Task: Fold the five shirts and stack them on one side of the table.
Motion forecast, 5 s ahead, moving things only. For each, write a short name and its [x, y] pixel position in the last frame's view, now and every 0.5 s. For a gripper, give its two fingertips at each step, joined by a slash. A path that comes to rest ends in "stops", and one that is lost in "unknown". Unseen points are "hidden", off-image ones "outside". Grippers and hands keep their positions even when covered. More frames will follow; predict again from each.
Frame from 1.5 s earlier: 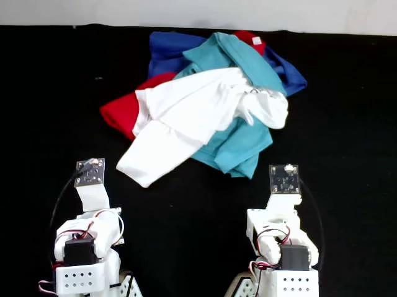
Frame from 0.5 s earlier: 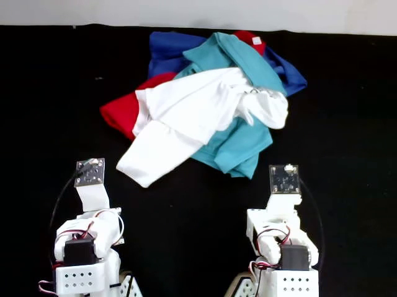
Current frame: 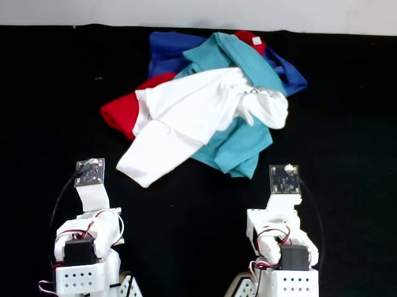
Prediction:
white shirt: [195, 118] [195, 118] [195, 118] [195, 118] [196, 118] [197, 119] [177, 120] [77, 120] [50, 129] [53, 135] [53, 135]
turquoise shirt: [228, 105] [228, 105] [228, 105] [228, 105] [228, 105] [228, 105] [214, 105] [158, 109] [114, 118] stops
left gripper: [100, 215]/[105, 215] [102, 209]/[116, 206] [104, 202]/[126, 196] [123, 176]/[175, 168] [152, 128]/[206, 131] [168, 128]/[204, 122] [128, 117]/[133, 117] [16, 104]/[21, 103] outside [34, 90]/[72, 83] [155, 94]/[199, 94]

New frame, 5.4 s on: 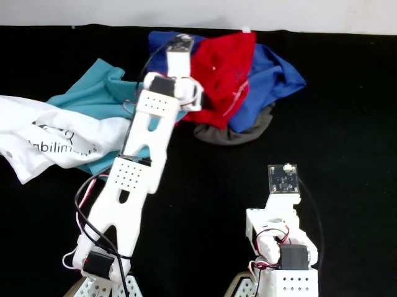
white shirt: [53, 135] [43, 143] [32, 150] [24, 155] [20, 156] [20, 156] [20, 156] hidden hidden hidden hidden
turquoise shirt: [114, 118] [89, 129] [65, 140] [48, 147] [45, 148] stops
red shirt: [190, 90] [130, 98] [70, 105] [33, 112] [31, 115] [31, 115] [31, 115] [31, 115] [31, 115] [31, 115] hidden
royal blue shirt: [225, 73] [225, 73] [225, 73] [225, 73] [225, 73] [225, 73] [225, 73] [165, 69] [105, 64] [60, 76] [35, 111]
dark grey shirt: [231, 106] [231, 106] [231, 106] [231, 106] [231, 106] [231, 106] [231, 106] [187, 105] [143, 105] [112, 107] [101, 114]
left gripper: [178, 110]/[212, 108] outside outside outside outside [118, 77]/[163, 74] [192, 99]/[221, 99] [124, 91]/[144, 90] [56, 82]/[67, 81] [15, 77]/[20, 75] outside

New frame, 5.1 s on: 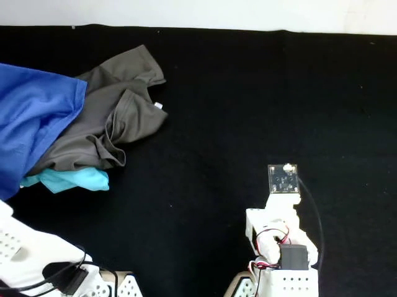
turquoise shirt: [45, 151] [45, 151] [45, 151] [45, 151] [45, 151] [44, 150] [41, 144] [38, 141] stops
royal blue shirt: [30, 118] [30, 118] [30, 118] [30, 118] [30, 118] [33, 121] [55, 140] [86, 159] [88, 160] [88, 160] [88, 163]
dark grey shirt: [99, 115] [99, 115] [99, 115] [100, 116] [102, 116] [112, 121] [166, 145] [217, 161] [191, 166] stops
left gripper: outside outside [108, 112]/[140, 112] [125, 111]/[149, 111] [142, 109]/[158, 110] [170, 105]/[179, 106] [232, 90]/[238, 93] [237, 76]/[243, 80] [154, 90]/[161, 92] [106, 121]/[130, 119] [78, 161]/[107, 158]
right gripper: [274, 217]/[269, 217] [283, 202]/[278, 202] [295, 186]/[289, 186] [304, 177]/[298, 176] [314, 167]/[308, 166] [330, 167]/[324, 165] [362, 197]/[357, 193] [344, 197]/[336, 194] [264, 179]/[241, 176] [236, 196]/[221, 198] [257, 168]/[251, 168]

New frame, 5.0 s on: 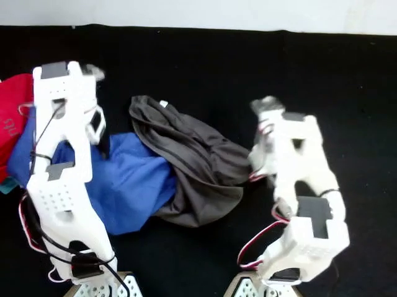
turquoise shirt: [38, 141] [38, 141] [41, 147] [37, 148] [33, 148] [29, 149] [22, 152] [16, 155] stops
royal blue shirt: [88, 163] [84, 171] [24, 162] [18, 164] [13, 167] [9, 168] hidden hidden hidden hidden hidden
dark grey shirt: [189, 166] [201, 161] [200, 166] [200, 166] [200, 166] [201, 166] [207, 166] [212, 166] [208, 167] [205, 169] [204, 159]
left gripper: [78, 161]/[107, 158] [57, 166]/[65, 163] outside outside outside [29, 158]/[61, 150] [67, 140]/[96, 136] [104, 121]/[132, 123] [133, 121]/[154, 123] [163, 121]/[175, 123] [178, 110]/[184, 112]
right gripper: [257, 168]/[251, 168] [316, 131]/[311, 129] [328, 127]/[323, 126] [327, 127]/[322, 126] [326, 127]/[321, 126] [326, 127]/[321, 125] [329, 126]/[324, 124] [332, 126]/[328, 123] [320, 133]/[315, 131] [308, 140]/[303, 138] [308, 132]/[302, 130]

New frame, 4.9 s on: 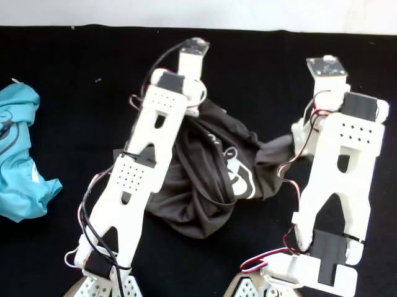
dark grey shirt: [202, 170] [213, 113] [221, 100] [217, 149] [207, 181] [209, 189] [212, 192] [212, 194] [212, 194] [211, 194] [209, 189]
left gripper: [186, 121]/[192, 123] [144, 66]/[150, 68] [123, 49]/[129, 52] [121, 120]/[127, 122] [107, 192]/[121, 195] [104, 191]/[128, 196] [121, 198]/[143, 206] [135, 211]/[155, 222] [140, 218]/[159, 229] [142, 223]/[161, 234] [138, 210]/[158, 219]
right gripper: [298, 146]/[293, 144] [347, 76]/[341, 73] [368, 47]/[362, 44] [329, 107]/[323, 105] [285, 174]/[279, 172] [299, 184]/[294, 182] [309, 184]/[304, 182] stops

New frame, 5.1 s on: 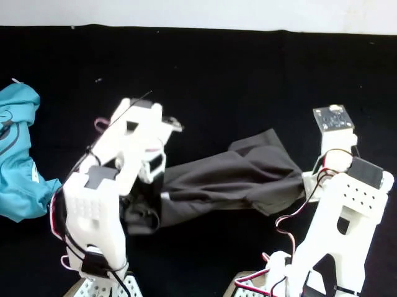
dark grey shirt: [208, 186] [209, 188] [207, 189] [207, 190] [206, 190] [206, 191] [206, 188] [205, 191] stops
left gripper: [134, 199]/[155, 208] [145, 198]/[165, 206] [138, 209]/[159, 219] [142, 218]/[162, 229] [147, 227]/[166, 239] [149, 234]/[167, 247] [153, 224]/[163, 230] [147, 230]/[163, 242] [147, 235]/[161, 249] [147, 233]/[161, 245] [151, 244]/[165, 256]

